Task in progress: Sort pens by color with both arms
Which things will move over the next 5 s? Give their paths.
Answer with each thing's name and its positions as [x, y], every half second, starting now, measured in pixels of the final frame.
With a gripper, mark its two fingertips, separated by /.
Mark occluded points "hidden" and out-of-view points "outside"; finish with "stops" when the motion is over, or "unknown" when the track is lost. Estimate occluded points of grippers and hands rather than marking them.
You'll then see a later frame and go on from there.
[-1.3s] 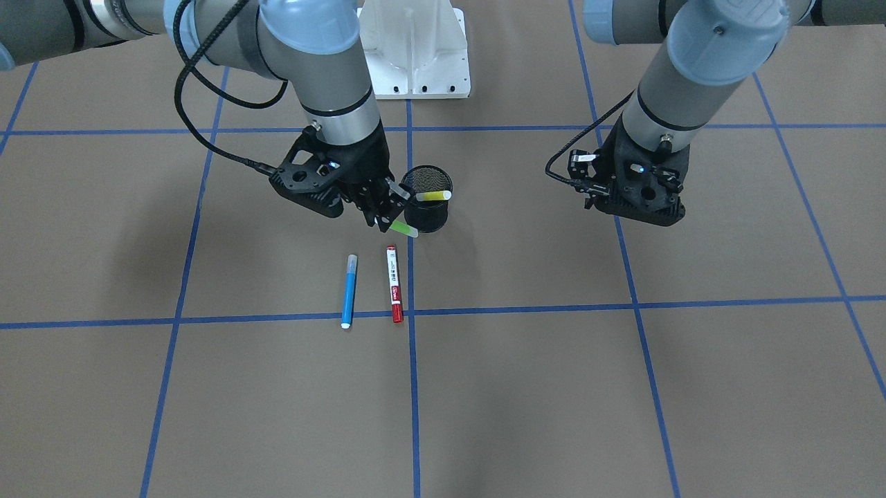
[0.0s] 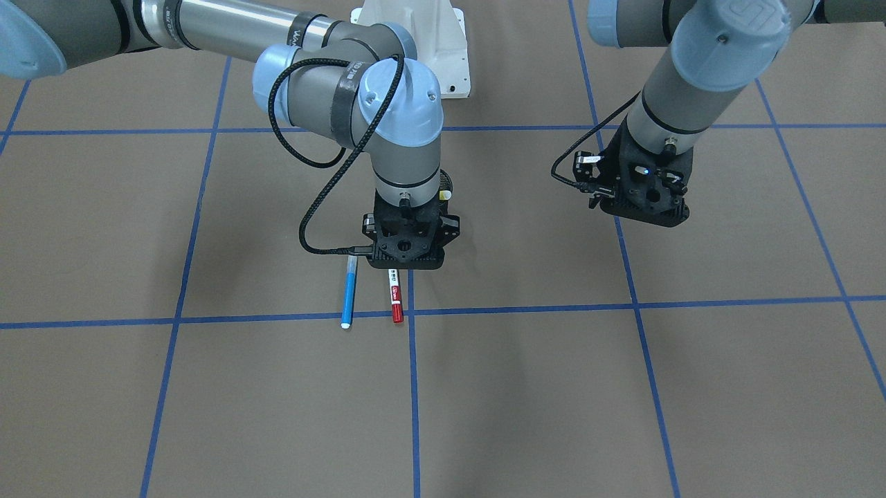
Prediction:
robot's left gripper: [612, 209]/[591, 205] [612, 210]/[591, 205] [612, 209]/[591, 204] [607, 210]/[586, 205] [564, 217]/[544, 215] [518, 198]/[495, 204] [492, 187]/[464, 205] [462, 180]/[436, 199] [455, 186]/[427, 205] [461, 189]/[434, 208] [459, 190]/[433, 210]
robot's right gripper: [418, 259]/[407, 258] [420, 252]/[409, 252] [427, 252]/[401, 252] [420, 260]/[363, 263] [347, 266]/[288, 277] [279, 250]/[218, 267] [233, 240]/[169, 261] [208, 240]/[143, 263] stops

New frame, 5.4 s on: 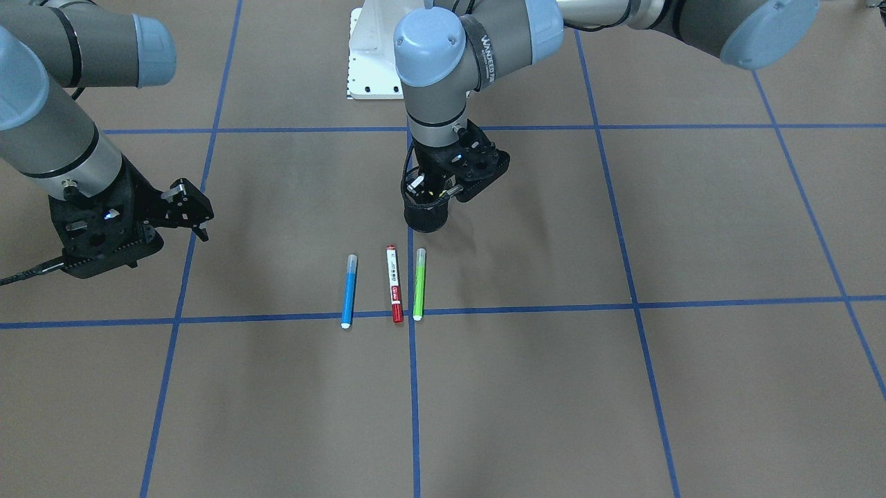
yellow marker: [432, 196] [432, 196] [432, 196] [433, 194] [433, 191] [438, 178] [443, 166] [455, 170] [465, 176] hidden hidden
robot's left gripper: [461, 193]/[435, 213] [458, 188]/[433, 207] [455, 189]/[434, 204] [450, 193]/[439, 201] [446, 192]/[438, 198] [444, 178]/[436, 183] [461, 161]/[452, 166] [477, 171]/[466, 176] [492, 227]/[480, 230] [499, 268]/[487, 271] [494, 281]/[483, 283]

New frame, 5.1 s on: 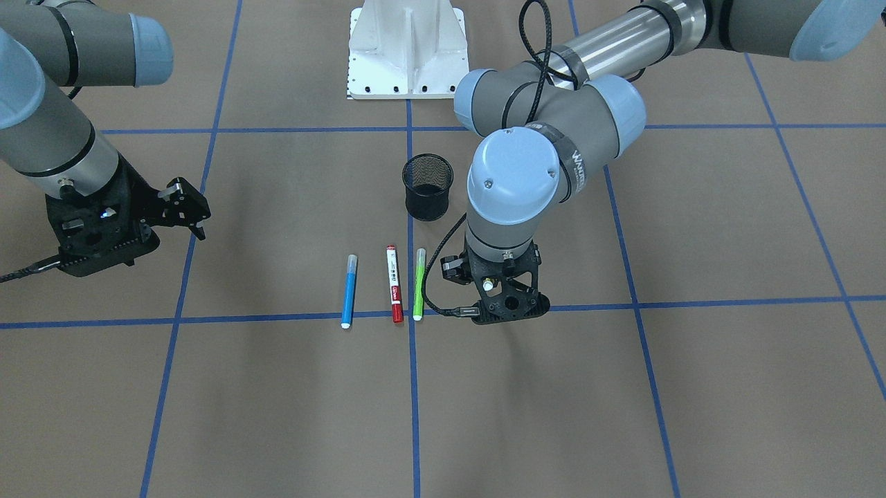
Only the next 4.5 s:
yellow marker: hidden hidden hidden [467, 279] [487, 275] stops
robot's left gripper: [491, 283]/[479, 284] [472, 275]/[462, 276] [462, 269]/[452, 270] [462, 266]/[445, 267] [488, 268]/[444, 271] [609, 283]/[548, 277] [761, 288]/[692, 272] outside/[850, 259] outside outside
robot's right gripper: [200, 237]/[135, 260] [198, 238]/[132, 261] [197, 238]/[131, 262] [194, 240]/[128, 263] [174, 247]/[106, 268] [87, 286]/[14, 310] outside outside outside outside

